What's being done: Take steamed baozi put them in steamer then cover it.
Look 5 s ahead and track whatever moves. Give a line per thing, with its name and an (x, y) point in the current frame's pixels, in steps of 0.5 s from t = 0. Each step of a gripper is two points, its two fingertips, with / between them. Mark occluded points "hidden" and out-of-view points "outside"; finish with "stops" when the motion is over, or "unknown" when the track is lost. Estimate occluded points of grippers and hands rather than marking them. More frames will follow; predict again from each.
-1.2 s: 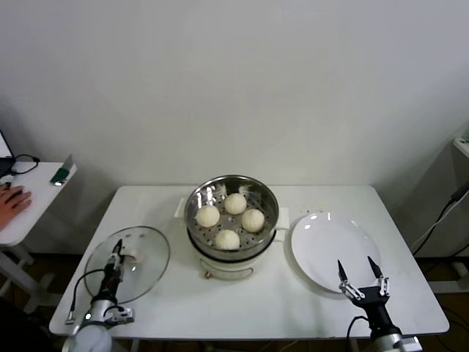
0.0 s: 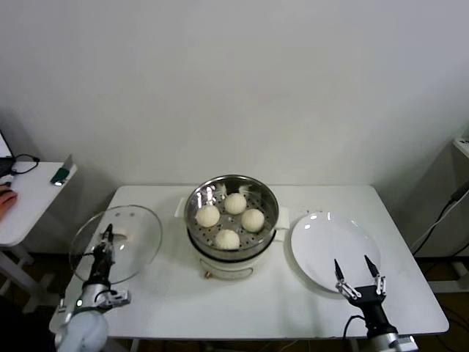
glass lid with white handle: (116, 245) (144, 225) (173, 205) (204, 196) (240, 201) (240, 206) (239, 211) (232, 212) stops
robot's left gripper: (111, 225)/(112, 226) (105, 197)/(106, 199) (145, 172)/(146, 174) (199, 169)/(199, 171) (231, 173)/(231, 175) (236, 182)/(236, 184) (232, 184)/(233, 186) (226, 186)/(226, 188) (225, 188)/(225, 190) (227, 187)/(228, 196) (218, 183)/(226, 205)
robot's right gripper: (365, 257)/(335, 260) (363, 254)/(333, 257) (363, 254)/(333, 257) (364, 250)/(334, 253) (364, 247)/(334, 250) (363, 249)/(333, 252) (365, 251)/(335, 254) (366, 252)/(336, 255) (366, 254)/(336, 257) (365, 254)/(335, 257) (362, 253)/(332, 255)

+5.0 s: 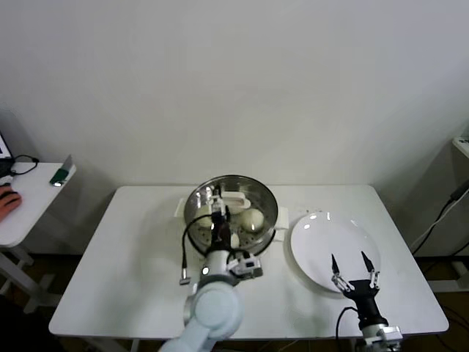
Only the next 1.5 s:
robot's left gripper: (218, 183)/(226, 205) (167, 187)/(194, 203) (119, 208)/(152, 214) (122, 239)/(153, 241)

